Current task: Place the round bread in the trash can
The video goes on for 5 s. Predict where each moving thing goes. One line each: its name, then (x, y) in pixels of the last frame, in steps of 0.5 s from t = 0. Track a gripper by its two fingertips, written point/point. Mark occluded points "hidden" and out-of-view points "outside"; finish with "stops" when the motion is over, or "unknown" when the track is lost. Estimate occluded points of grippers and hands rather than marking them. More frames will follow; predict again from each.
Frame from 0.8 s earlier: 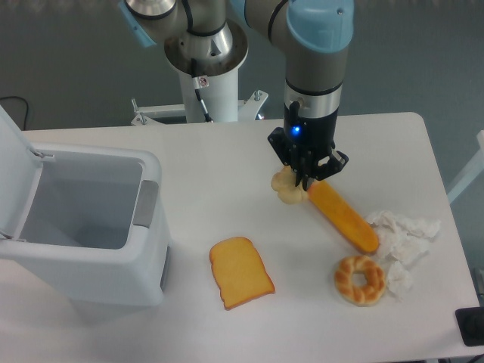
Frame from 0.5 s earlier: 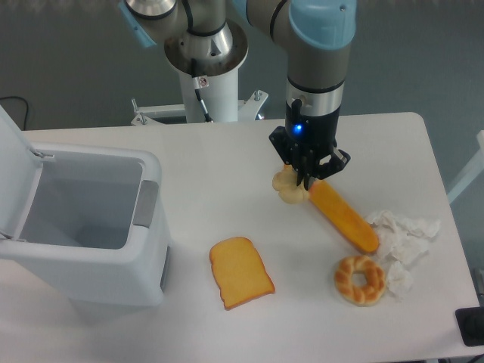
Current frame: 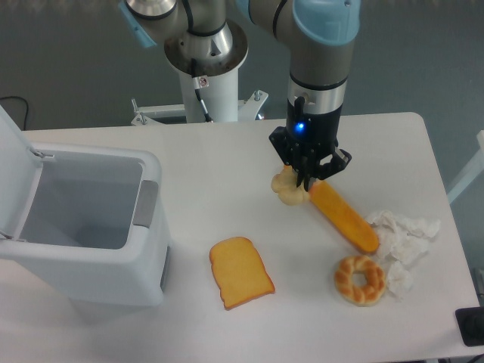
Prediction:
round bread roll: (290, 187) (289, 188) (283, 192) (272, 197) (245, 196) (211, 193) (164, 189) (117, 183) (87, 183) (78, 190) (82, 206)
gripper: (308, 189)/(308, 189) (306, 190)/(306, 190) (298, 194)/(298, 194) (291, 197)/(291, 197) (256, 202)/(256, 202) (232, 189)/(232, 189) (183, 187)/(183, 187) (129, 180)/(129, 180) (102, 183)/(100, 182) (93, 193)/(81, 185) (101, 200)/(73, 183)

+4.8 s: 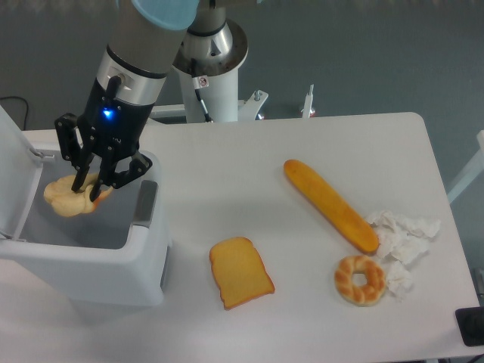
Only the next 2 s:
round bread roll: (76, 195) (95, 228) (108, 250) hidden hidden
gripper: (94, 196)/(79, 187) (104, 202)/(69, 181) (114, 204)/(62, 173) (123, 204)/(76, 171) (154, 204)/(112, 173)

